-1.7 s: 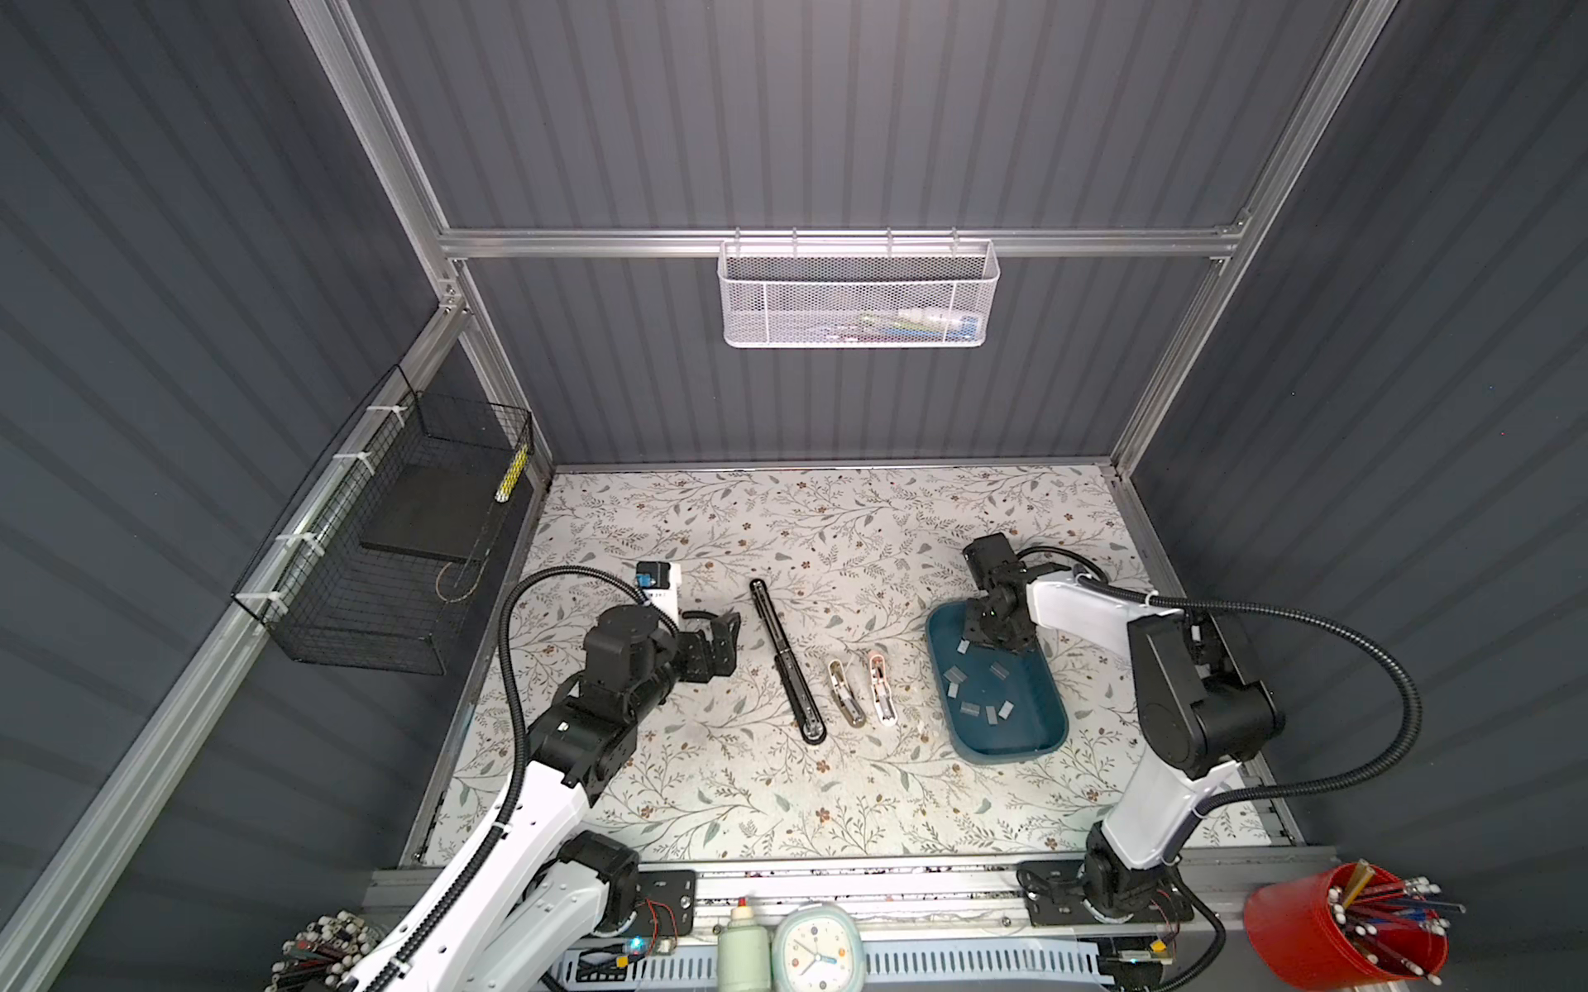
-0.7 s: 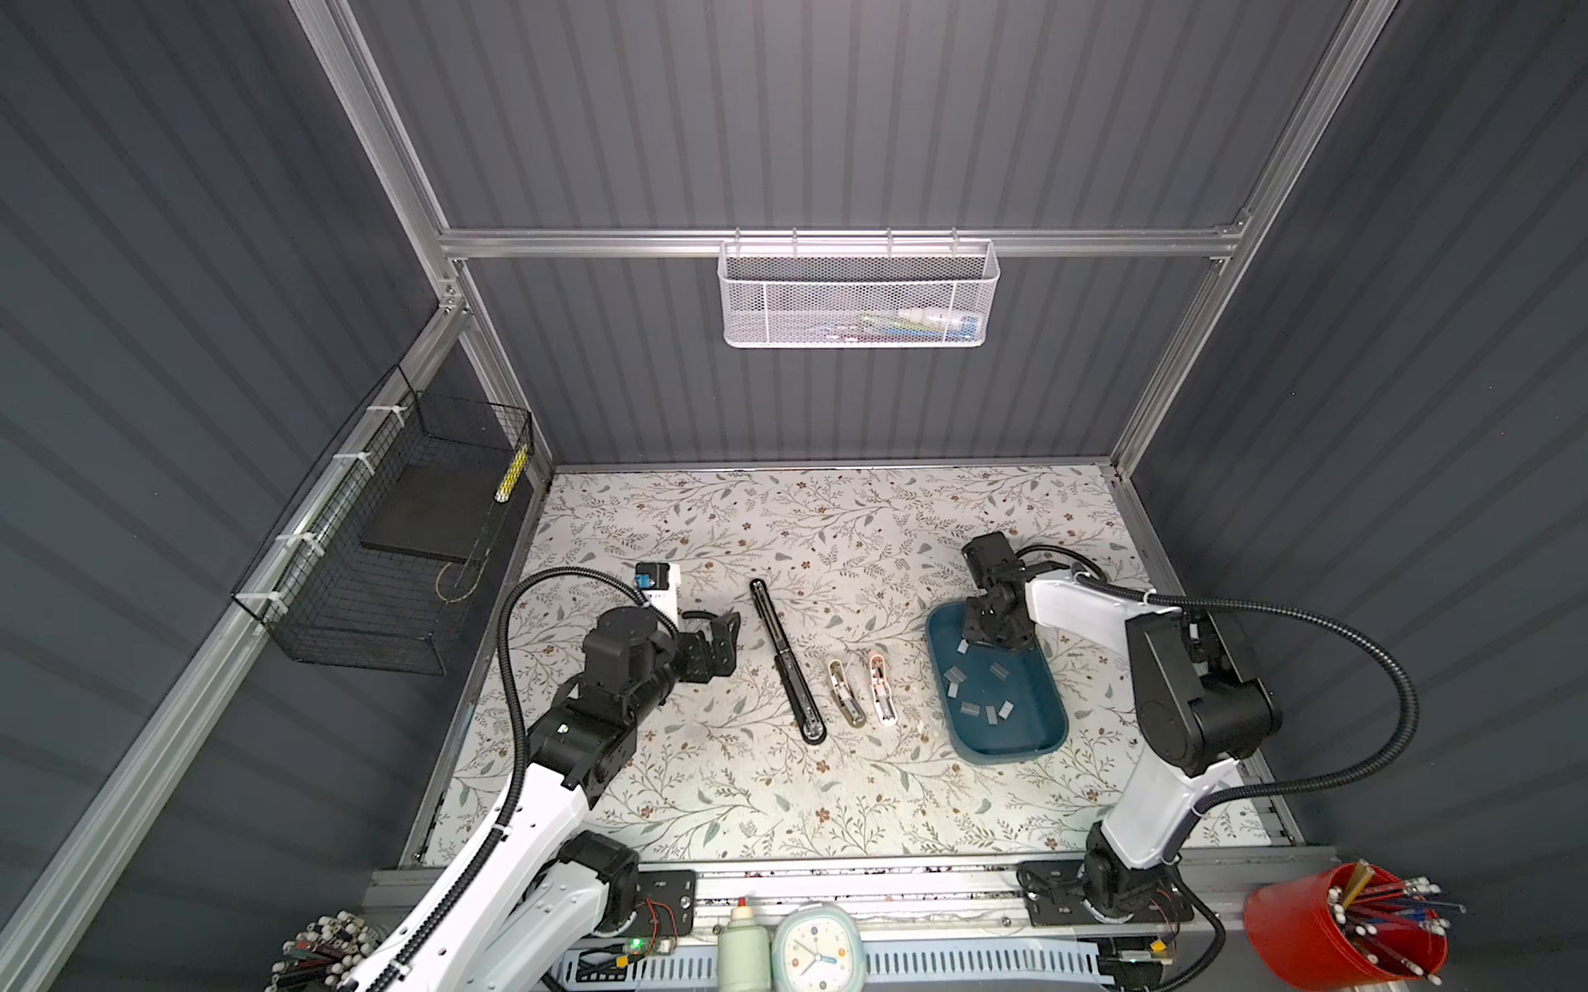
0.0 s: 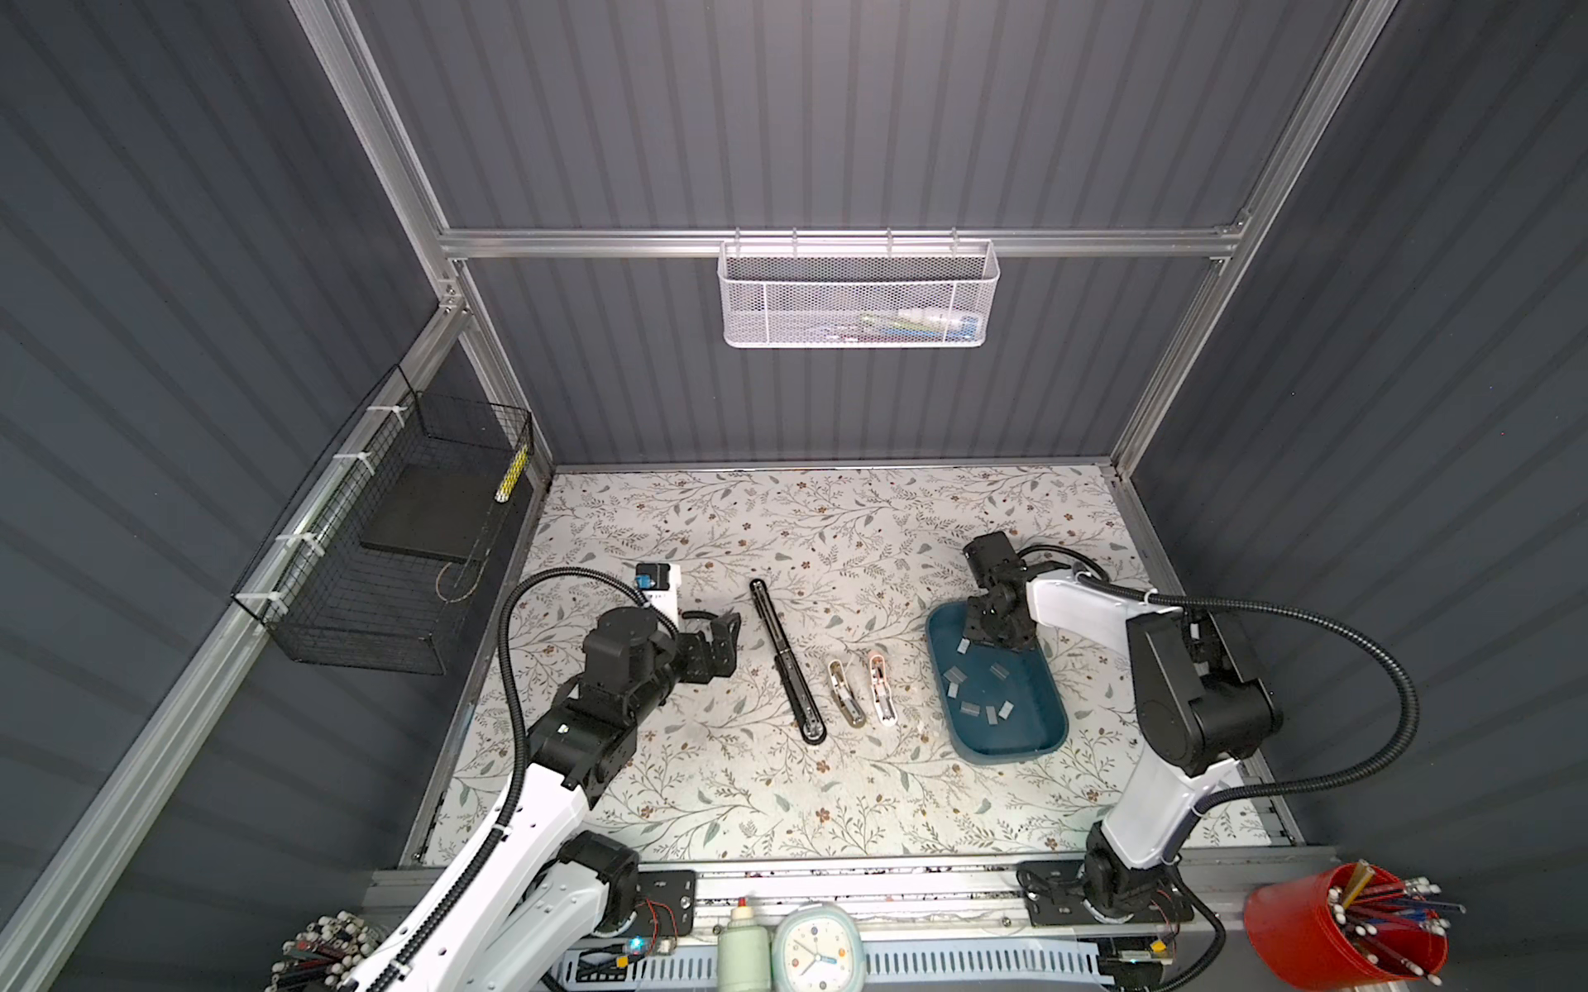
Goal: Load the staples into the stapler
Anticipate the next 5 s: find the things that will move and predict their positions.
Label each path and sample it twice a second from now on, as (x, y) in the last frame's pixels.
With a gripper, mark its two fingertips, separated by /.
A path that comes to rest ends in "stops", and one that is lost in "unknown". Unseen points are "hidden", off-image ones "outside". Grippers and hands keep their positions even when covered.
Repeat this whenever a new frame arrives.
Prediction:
robot's left gripper: (674, 616)/(737, 618) (675, 616)/(738, 618) (676, 617)/(739, 620) (682, 624)/(744, 628) (692, 625)/(752, 632) (694, 623)/(754, 632) (704, 625)/(761, 635) stops
robot's right gripper: (982, 636)/(999, 639) (987, 637)/(996, 639) (988, 637)/(995, 639) (981, 627)/(988, 628) (924, 651)/(930, 650) (889, 683)/(894, 681) (877, 691)/(883, 689) stops

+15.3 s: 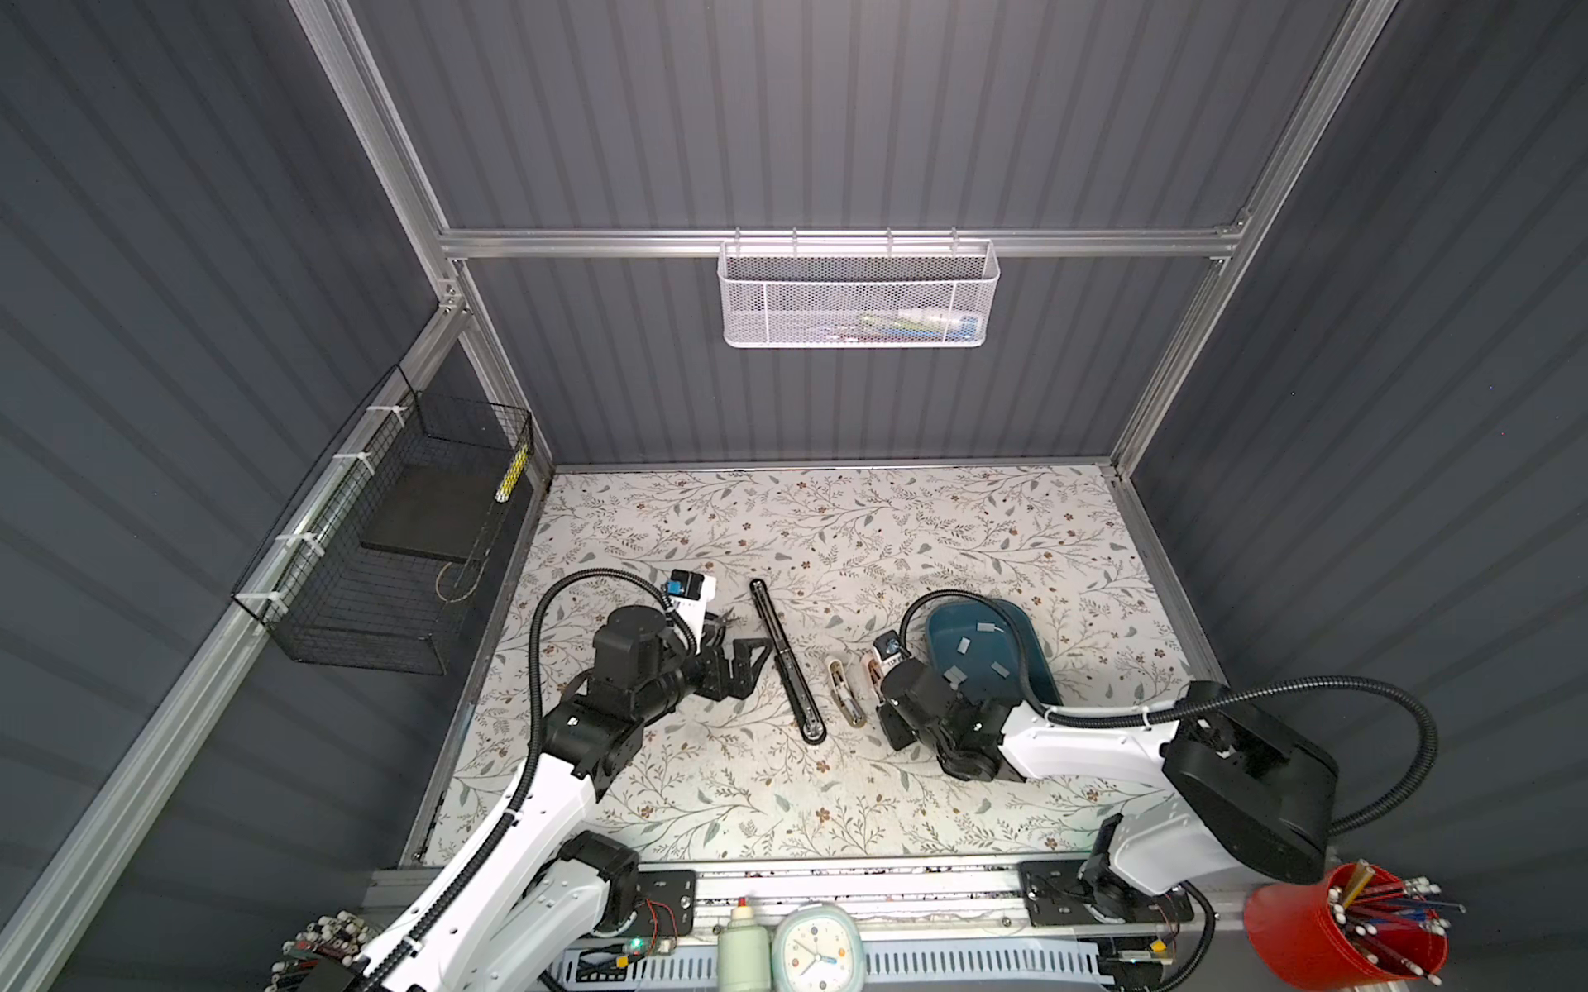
robot's right gripper: (887, 694)/(892, 691) (881, 697)/(886, 694) (880, 692)/(886, 690) (881, 693)/(886, 691) (880, 694)/(885, 691) (880, 696)/(885, 693) (880, 699)/(885, 697) (882, 707)/(888, 704) (883, 711)/(889, 708) (881, 714)/(901, 705) (918, 662)/(940, 659)

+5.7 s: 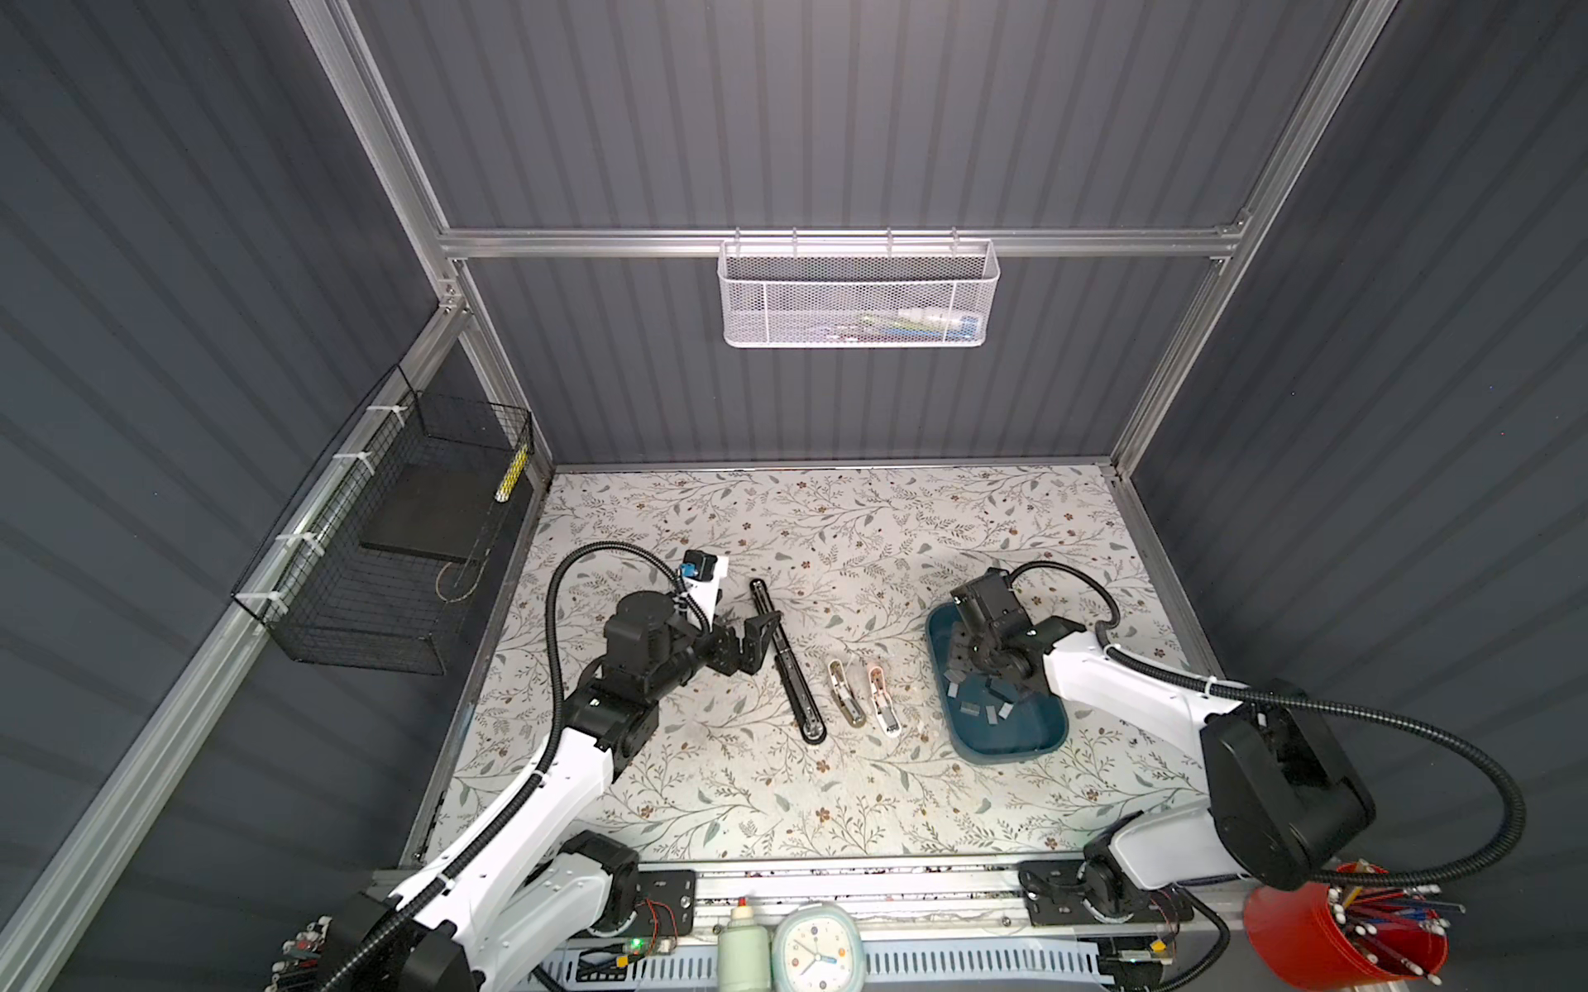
robot's right gripper: (958, 646)/(982, 651) (946, 637)/(970, 642) (955, 642)/(976, 646) (955, 639)/(973, 643) (950, 637)/(967, 641) (953, 641)/(966, 644) (956, 643)/(963, 644) (957, 642)/(963, 643) (958, 634)/(964, 635) (959, 631)/(965, 632) (929, 633)/(935, 633)

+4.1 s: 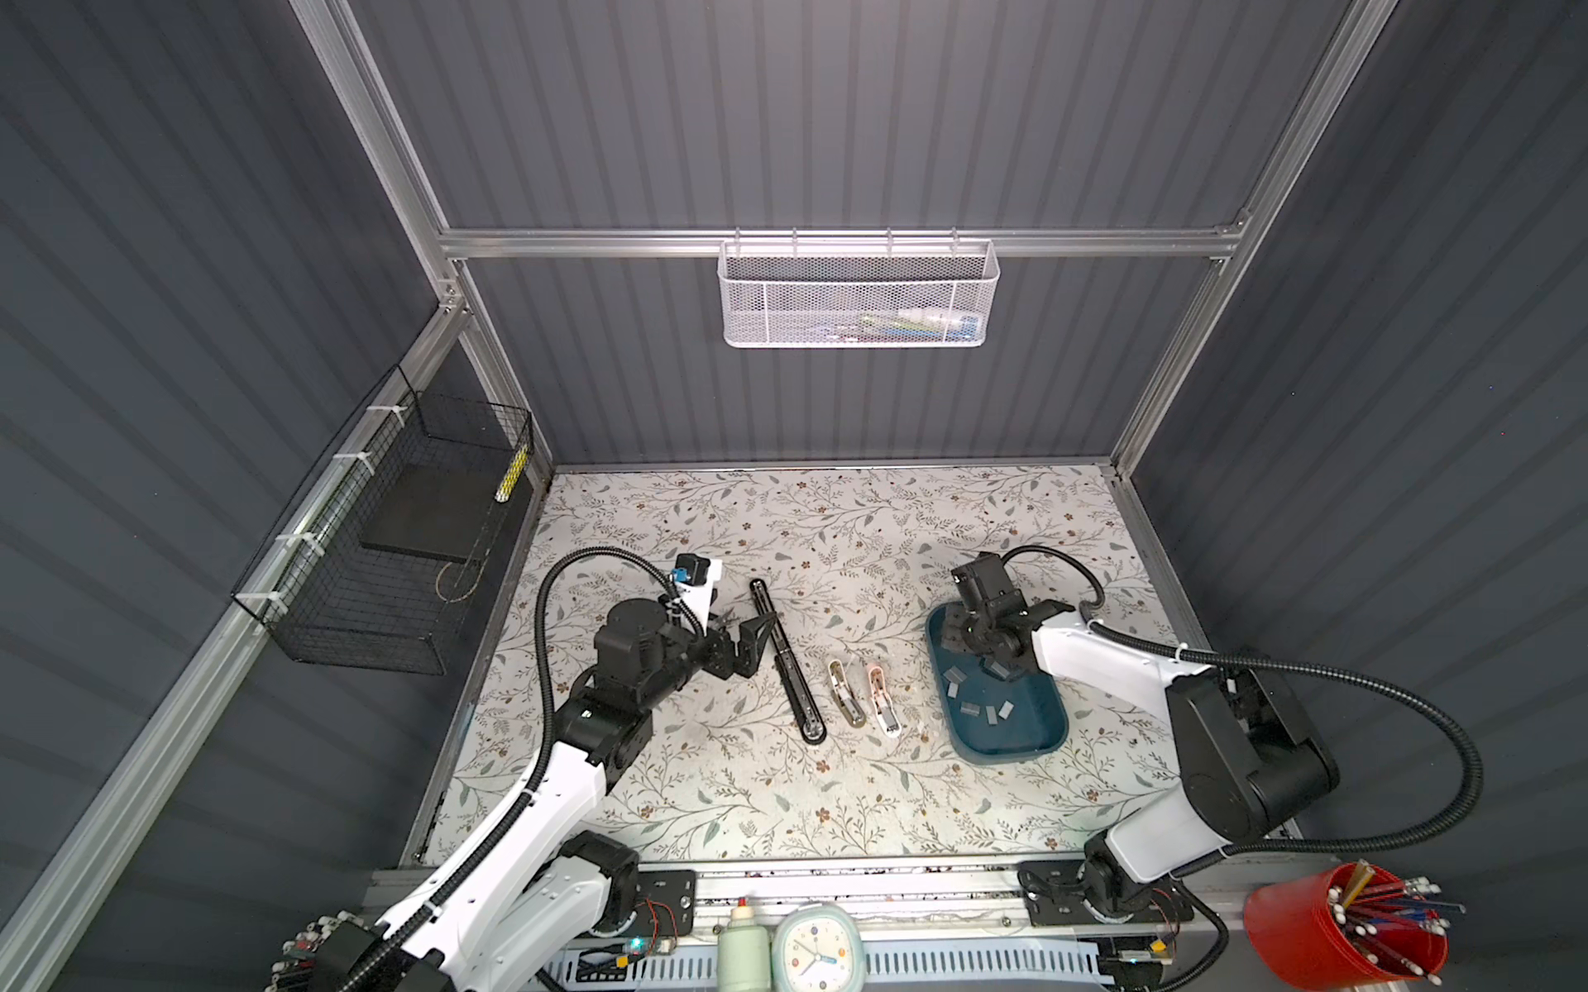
robot's left gripper: (717, 593)/(774, 615) (718, 593)/(774, 616) (715, 614)/(770, 633) (701, 641)/(758, 653) stops
robot's right gripper: (958, 631)/(964, 632) (958, 629)/(964, 630) (918, 637)/(925, 636) (863, 678)/(869, 676) (836, 679)/(842, 676) (838, 686)/(843, 683) stops

